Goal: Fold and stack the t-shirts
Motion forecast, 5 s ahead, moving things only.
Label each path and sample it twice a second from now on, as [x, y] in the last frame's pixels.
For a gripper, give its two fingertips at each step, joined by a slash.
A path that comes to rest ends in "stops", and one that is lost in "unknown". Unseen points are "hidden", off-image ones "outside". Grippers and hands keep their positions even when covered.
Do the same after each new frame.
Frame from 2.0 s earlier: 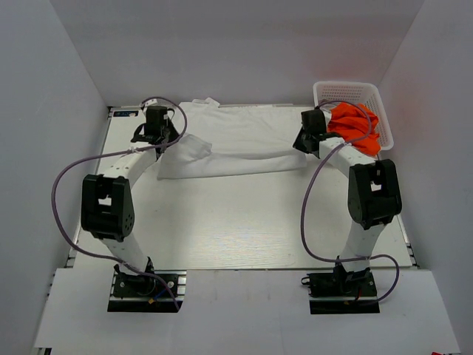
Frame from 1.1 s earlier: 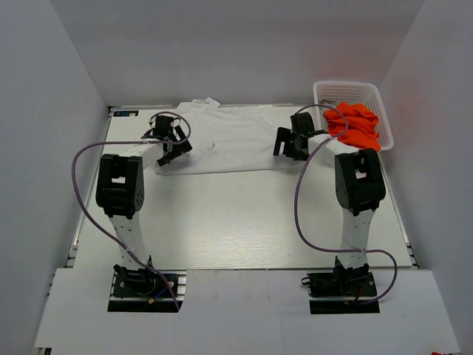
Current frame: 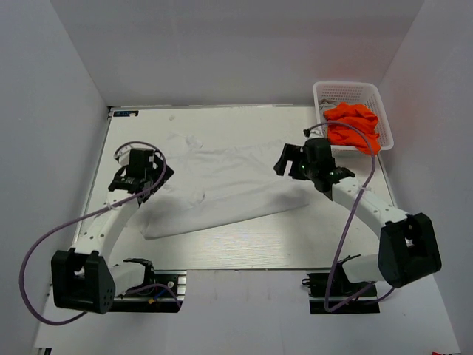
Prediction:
white t-shirt: [220, 186] [220, 186] [220, 186] [220, 186] [220, 186] [220, 186] [220, 189] [225, 195] [228, 199] stops
robot's left gripper: [151, 190]/[169, 173] [160, 134]/[178, 122] [165, 134]/[180, 127] [174, 132]/[174, 132] [171, 134]/[171, 134] [169, 135]/[169, 135] [162, 137]/[162, 137] [162, 179]/[162, 179] [167, 199]/[167, 199] [165, 228]/[183, 213] [179, 197]/[196, 184]
robot's right gripper: [275, 167]/[296, 170] [279, 139]/[299, 144] [282, 138]/[302, 143] [281, 138]/[300, 143] [278, 139]/[290, 142] [283, 140]/[283, 140] [282, 140]/[282, 140] [288, 148]/[288, 148] [291, 154]/[291, 154] [295, 174]/[317, 179] [272, 160]/[292, 162]

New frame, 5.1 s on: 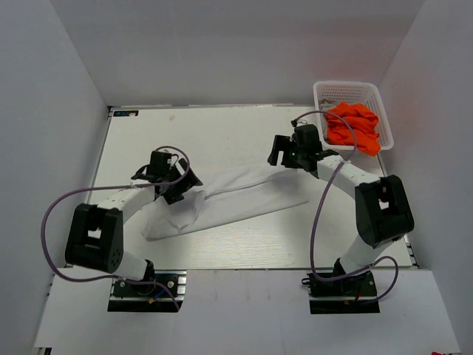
white t-shirt: [225, 200] [225, 200] [225, 201] [225, 201] [226, 198] [227, 177] [227, 172] stops
robot's left gripper: [184, 196]/[201, 183] [205, 198]/[224, 190] [214, 200]/[235, 195] [185, 195]/[207, 185] [170, 208]/[189, 194] [204, 126]/[221, 117] [222, 120]/[237, 112] [207, 118]/[227, 113] [188, 237]/[208, 230] [197, 240]/[206, 237] [204, 233]/[204, 233]
robot's right gripper: [269, 160]/[289, 162] [269, 173]/[288, 176] [275, 178]/[294, 182] [273, 166]/[293, 170] [270, 174]/[289, 177] [243, 228]/[259, 219] [229, 246]/[240, 229] [230, 216]/[247, 201] [241, 239]/[255, 225] [243, 242]/[253, 233] [248, 237]/[248, 237]

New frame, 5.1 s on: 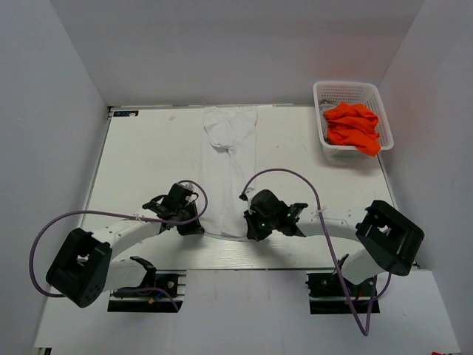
white t-shirt: [228, 174] [230, 161] [229, 151] [229, 147] [229, 146] [229, 146] [230, 146] [234, 152] [235, 173] stops
robot's left gripper: [203, 231]/[203, 231] [207, 197]/[207, 197] [211, 155]/[211, 155] [212, 146]/[212, 146] [194, 138]/[214, 131] [188, 178]/[209, 172] [195, 179]/[205, 176] [205, 185]/[205, 185] [207, 192]/[207, 192] [205, 183]/[205, 183] [205, 153]/[205, 153]
robot's right gripper: [248, 236]/[248, 236] [242, 194]/[242, 194] [248, 157]/[248, 157] [251, 146]/[251, 146] [243, 142]/[262, 137] [244, 171]/[262, 168] [242, 183]/[254, 181] [252, 187]/[252, 187] [262, 189]/[262, 189] [260, 181]/[260, 181] [260, 162]/[260, 162]

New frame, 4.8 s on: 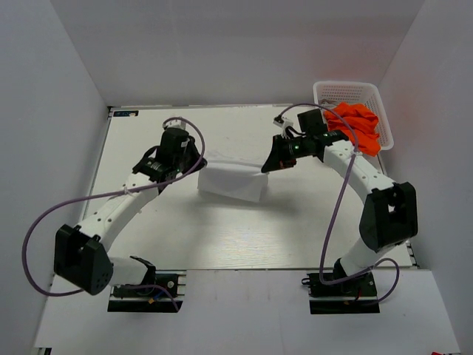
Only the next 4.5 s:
white t-shirt: [233, 178] [231, 171] [232, 169] [233, 167] [230, 167] [218, 163] [169, 144] [145, 135] stops
robot's left gripper: [204, 161]/[204, 161] [208, 140]/[208, 140] [207, 146]/[218, 141] [196, 150]/[216, 144] [201, 163]/[217, 162] [197, 162]/[197, 162] [147, 133]/[147, 133] [121, 129]/[122, 129] [107, 123]/[129, 118] [160, 186]/[179, 178]
robot's right gripper: [262, 170]/[262, 170] [260, 155]/[260, 155] [262, 154]/[264, 155] [265, 151]/[278, 156] [268, 163]/[283, 167] [273, 163]/[289, 166] [279, 154]/[296, 158] [287, 145]/[306, 149] [289, 145]/[308, 149] [291, 168]/[310, 173]

